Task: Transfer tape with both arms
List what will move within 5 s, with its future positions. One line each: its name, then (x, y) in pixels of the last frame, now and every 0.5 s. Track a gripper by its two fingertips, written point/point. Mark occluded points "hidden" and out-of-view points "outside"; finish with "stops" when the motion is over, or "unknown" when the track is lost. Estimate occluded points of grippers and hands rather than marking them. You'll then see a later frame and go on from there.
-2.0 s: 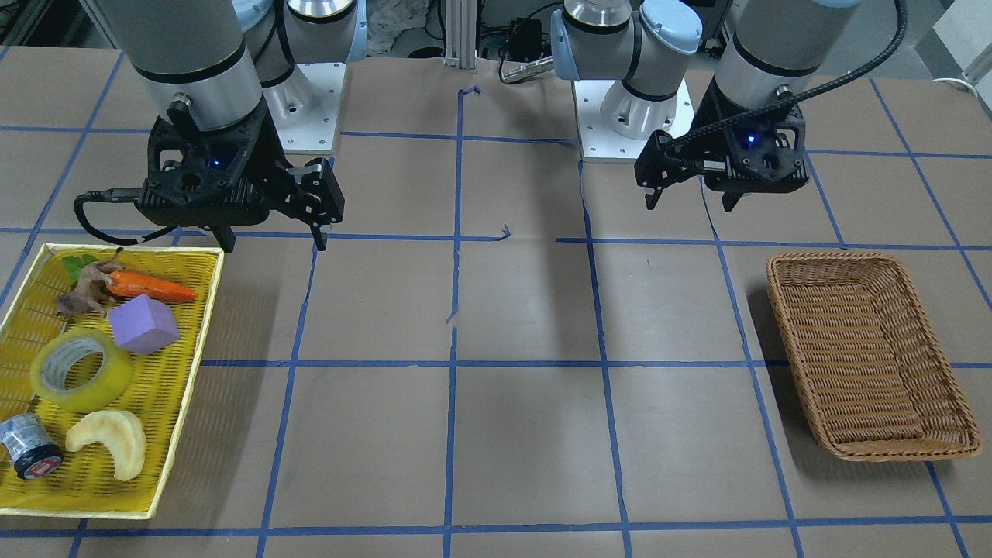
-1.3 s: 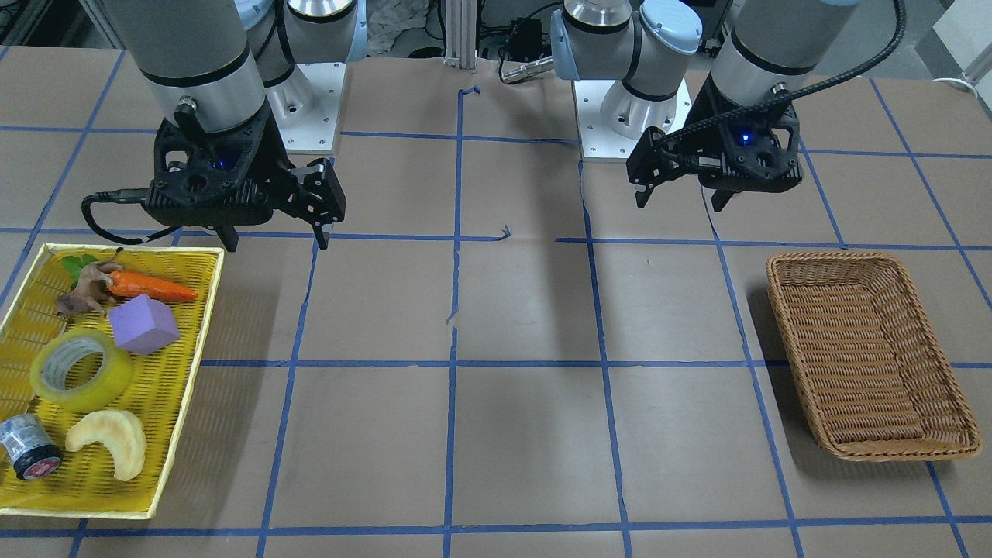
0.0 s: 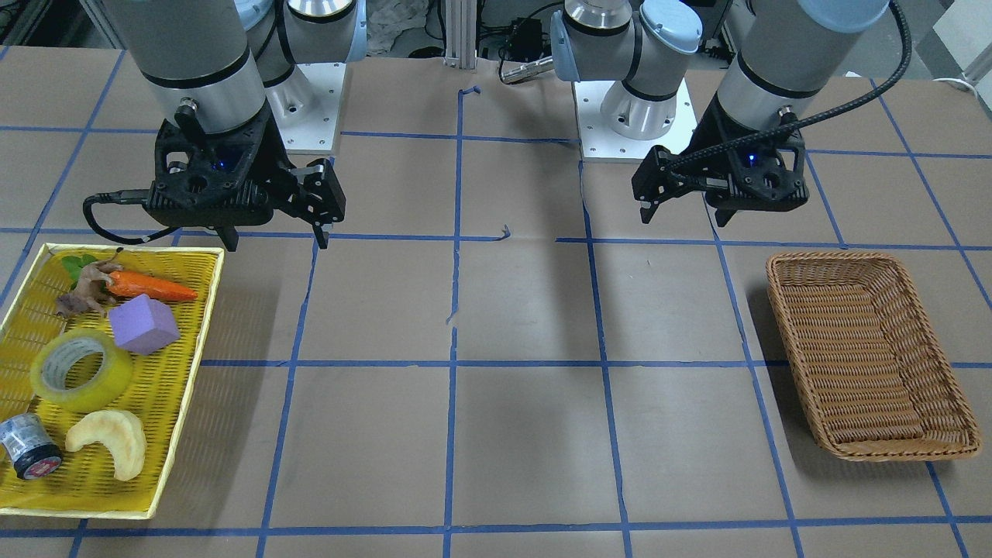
yellow tape roll: (82, 370) (82, 370) (82, 370) (82, 370) (87, 380) (94, 395) (102, 410) (221, 418) (408, 408) (441, 335) (459, 294)
robot's right gripper: (321, 242)/(239, 244) (244, 267)/(159, 276) (91, 322)/(11, 349) (50, 357)/outside (72, 356)/(28, 374) (38, 372)/(22, 377) (15, 407)/outside (233, 434)/(215, 438) (401, 404)/(387, 407) (429, 324)/(416, 327) (437, 292)/(425, 295)

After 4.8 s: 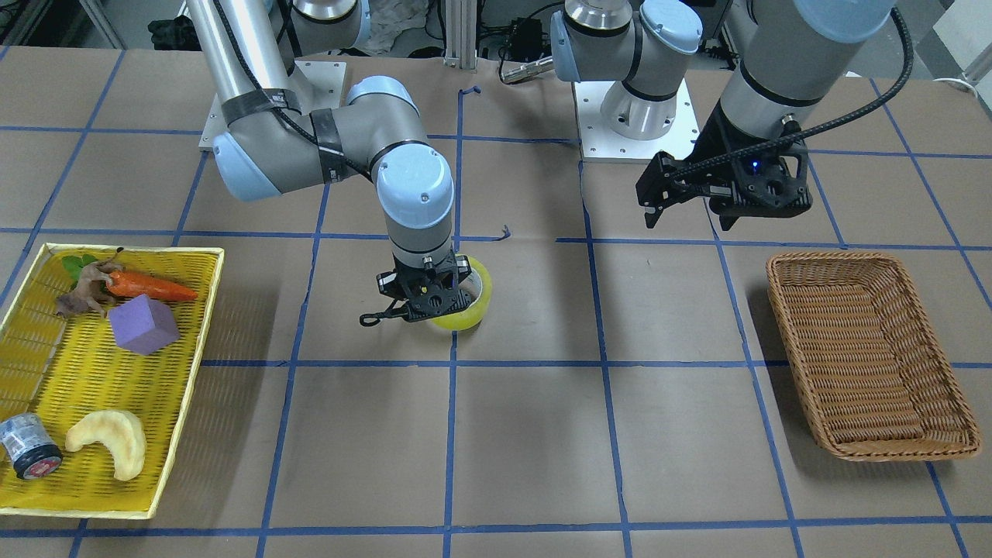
yellow tape roll: (459, 295) (460, 293) (460, 293) (460, 293) (460, 293) (460, 293) (460, 293) (460, 293) (460, 298) (460, 304) (494, 310)
robot's left gripper: (719, 225)/(651, 223) (719, 226)/(652, 224) (720, 232)/(652, 230) (714, 250)/(648, 250) (655, 294)/(592, 300) (582, 293)/(524, 300) (543, 286)/(489, 294) (516, 285)/(464, 293) (511, 285)/(467, 291) (493, 299)/(481, 301) (543, 305)/(529, 307)
robot's right gripper: (432, 296)/(420, 299) (440, 292)/(427, 295) (460, 301)/(414, 311) (396, 299)/(320, 310) (288, 228)/(203, 237) (284, 222)/(201, 230) stops

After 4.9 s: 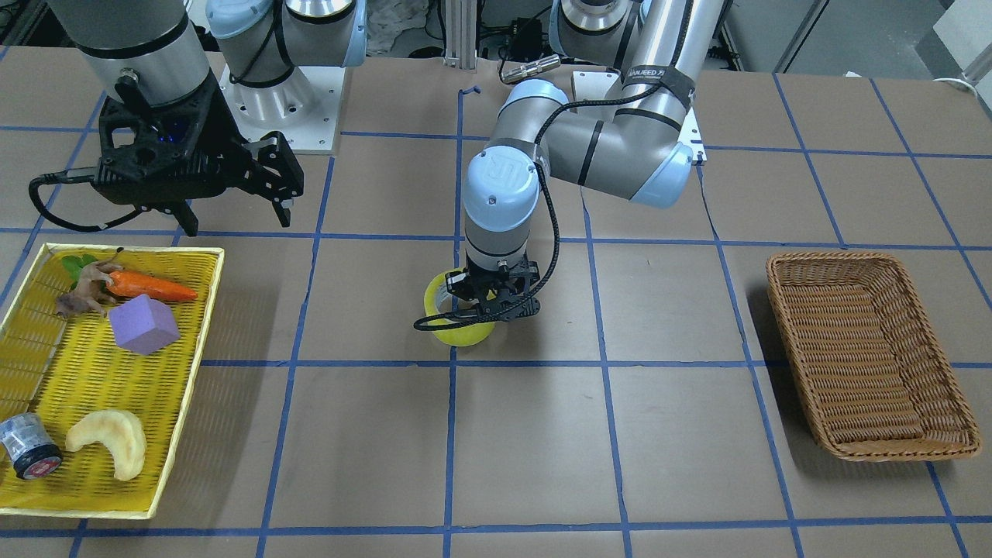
yellow tape roll: (460, 308) (652, 318) (812, 317) (878, 318) (864, 332) (857, 339) stops
robot's left gripper: (525, 303)/(512, 305) (697, 313)/(682, 316) (893, 304)/(878, 306) (915, 315)/(903, 317) (906, 322)/(890, 325) (936, 314)/(891, 322) (905, 290)/(842, 304) (773, 267)/(702, 275) (678, 252)/(604, 248) (675, 247)/(601, 241) (688, 235)/(614, 229)
robot's right gripper: (285, 220)/(201, 229) (285, 220)/(202, 228) (285, 220)/(201, 228) (285, 220)/(203, 228) (288, 215)/(205, 223) (286, 215)/(203, 223) (281, 209)/(196, 217) (282, 198)/(196, 207) stops

